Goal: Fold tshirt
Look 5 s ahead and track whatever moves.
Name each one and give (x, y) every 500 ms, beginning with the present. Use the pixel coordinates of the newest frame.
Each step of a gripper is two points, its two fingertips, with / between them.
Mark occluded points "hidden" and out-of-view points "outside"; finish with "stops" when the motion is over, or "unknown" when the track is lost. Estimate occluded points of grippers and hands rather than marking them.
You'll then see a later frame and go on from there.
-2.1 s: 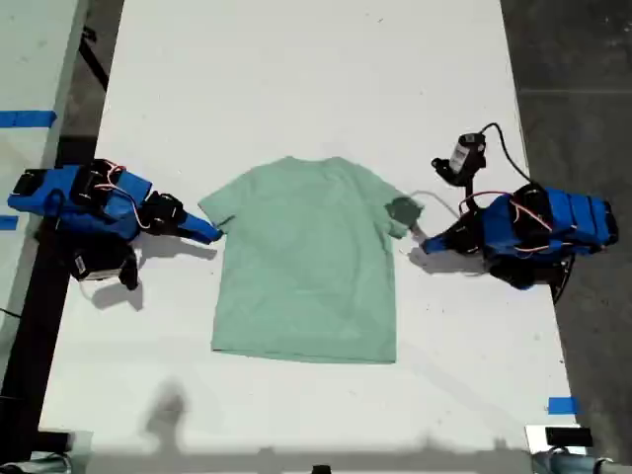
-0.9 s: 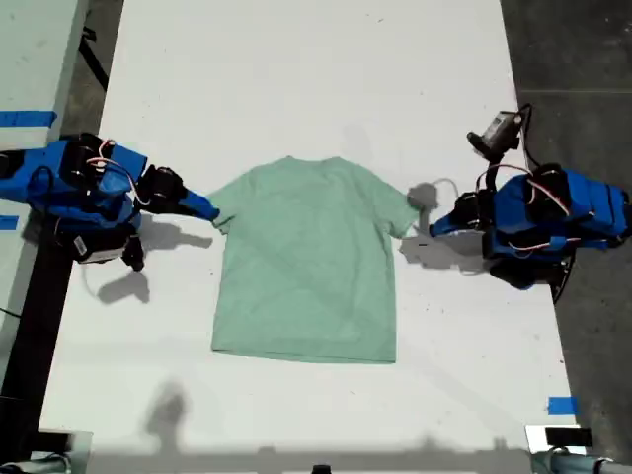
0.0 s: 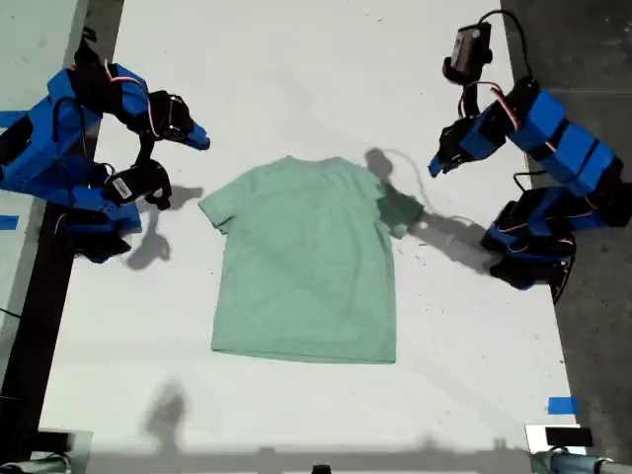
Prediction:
green t-shirt: (308, 259) (308, 259) (308, 259) (309, 258) (310, 258) (310, 258) (310, 258) (313, 256) (328, 249) (331, 251) (323, 254)
robot's left gripper: (204, 144)/(204, 144) (210, 157)/(210, 157) (213, 156)/(213, 156) (214, 157)/(214, 157) (215, 159)/(215, 159) (215, 159)/(215, 159) (215, 161)/(215, 161) (215, 164)/(215, 164) stops
robot's right gripper: (445, 167)/(440, 167) (432, 190)/(411, 195) (431, 207)/(410, 213) (430, 204)/(429, 204) (435, 190)/(434, 190) (440, 182)/(439, 182) (428, 176)/(405, 181) (426, 195)/(403, 201) (422, 199)/(420, 200) (421, 184)/(420, 185) (355, 203)/(353, 203)

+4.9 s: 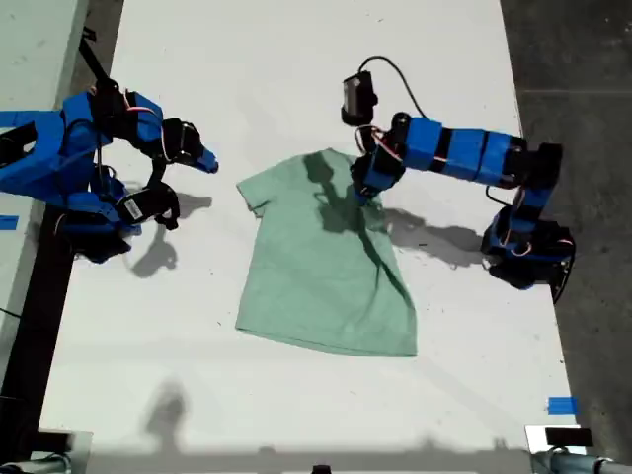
green t-shirt: (323, 254) (322, 254) (322, 254) (322, 254) (322, 254) (322, 254) (322, 254) (318, 253) (312, 251) (306, 249) (306, 249)
robot's left gripper: (212, 168)/(212, 168) (212, 167)/(214, 167) (206, 179)/(206, 179) (209, 190)/(227, 186) (224, 177)/(246, 176) (229, 174)/(253, 175) (233, 192)/(255, 194) (239, 185)/(240, 185) (226, 165)/(226, 165) (300, 169)/(301, 169) (308, 178)/(334, 182)
robot's right gripper: (368, 196)/(367, 196) (341, 208)/(318, 217) (382, 182)/(362, 189) (390, 194)/(371, 202) (391, 188)/(372, 195) (396, 189)/(377, 196) (409, 191)/(391, 197) (415, 192)/(398, 197) stops

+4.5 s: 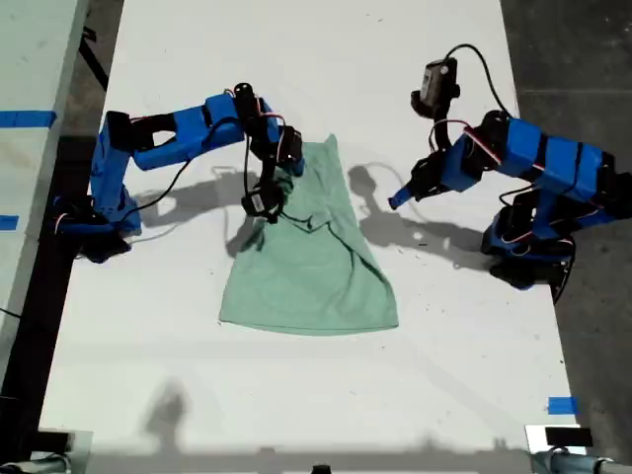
robot's left gripper: (300, 169)/(301, 169) (308, 178)/(334, 182) (268, 191)/(282, 194) (232, 229)/(234, 230) (239, 259)/(248, 262) (240, 262)/(250, 264) (240, 262)/(250, 264) (239, 264)/(249, 267) (239, 266)/(248, 268) stops
robot's right gripper: (417, 194)/(401, 199) (417, 196)/(401, 200) (413, 211)/(395, 219) (404, 240)/(384, 252) (399, 265)/(379, 277) (396, 279)/(381, 287) (397, 283)/(397, 283) (383, 276)/(382, 276) (340, 293)/(339, 294) (326, 295)/(325, 295) (328, 294)/(311, 305)

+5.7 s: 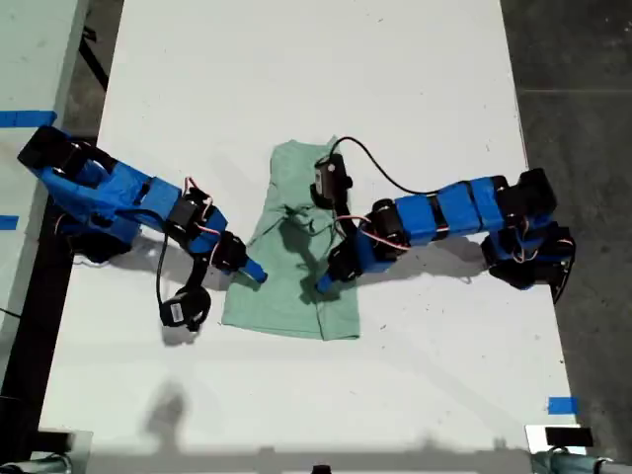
robot's left gripper: (233, 276)/(256, 281) (227, 276)/(247, 279) (239, 289)/(239, 289) (211, 269)/(211, 269) (258, 286)/(258, 286) (261, 289)/(277, 296) (228, 295)/(245, 302) (211, 308)/(225, 314) (220, 319)/(235, 325) (225, 332)/(237, 337) (234, 330)/(235, 330)
robot's right gripper: (339, 275)/(323, 285) (340, 275)/(327, 284) (342, 276)/(329, 284) (340, 276)/(328, 284) (342, 277)/(330, 285) (341, 279)/(330, 287) (344, 290)/(329, 299) (333, 297)/(314, 309) (327, 311)/(309, 322) (316, 325)/(300, 335) (317, 334)/(317, 334)

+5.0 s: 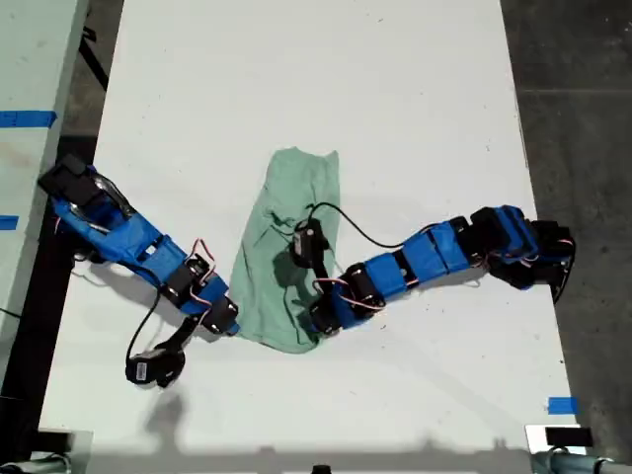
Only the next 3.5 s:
green t-shirt: (289, 253) (307, 276) (309, 257) (312, 235) (313, 227) stops
robot's left gripper: (234, 330)/(235, 330) (259, 347)/(260, 347) (276, 292)/(277, 292) (294, 219)/(295, 219) (251, 104)/(277, 102) (220, 167)/(222, 166) (219, 226)/(220, 225) (202, 265)/(204, 265)
robot's right gripper: (317, 334)/(317, 334) (340, 348)/(339, 348) (332, 281)/(331, 282) (339, 227)/(338, 227) (417, 128)/(384, 124) (442, 186)/(429, 183) (429, 237)/(429, 237) (428, 233)/(428, 233)

